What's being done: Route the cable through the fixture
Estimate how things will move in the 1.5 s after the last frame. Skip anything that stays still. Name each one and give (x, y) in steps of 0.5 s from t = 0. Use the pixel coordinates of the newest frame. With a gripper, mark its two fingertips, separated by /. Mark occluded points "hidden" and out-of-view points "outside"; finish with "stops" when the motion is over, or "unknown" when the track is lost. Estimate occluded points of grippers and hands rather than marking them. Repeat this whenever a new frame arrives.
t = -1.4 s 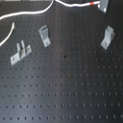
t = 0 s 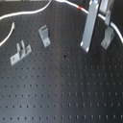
white cable with tape marks: (90, 13) (94, 18) (95, 17) (95, 17)
robot gripper: (107, 25)/(110, 23) (102, 29)/(104, 27) (103, 29)/(105, 27) (103, 29)/(106, 27)

